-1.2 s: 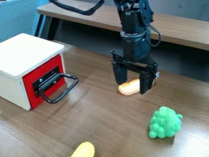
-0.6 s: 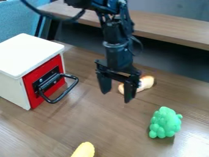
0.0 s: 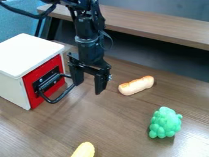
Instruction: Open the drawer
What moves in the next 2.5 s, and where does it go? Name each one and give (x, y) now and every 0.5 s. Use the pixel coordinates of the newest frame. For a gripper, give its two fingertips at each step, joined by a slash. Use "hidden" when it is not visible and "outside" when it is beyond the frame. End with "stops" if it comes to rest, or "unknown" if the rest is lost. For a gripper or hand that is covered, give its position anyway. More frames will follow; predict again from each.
red-fronted drawer with black handle: (35, 79) (35, 79) (35, 79) (35, 79) (48, 83) (61, 87)
black robot gripper: (78, 85)/(98, 94) (72, 80)/(91, 90) (64, 84)/(81, 95) (64, 92)/(80, 103) (80, 100)/(96, 111) (95, 105)/(111, 117)

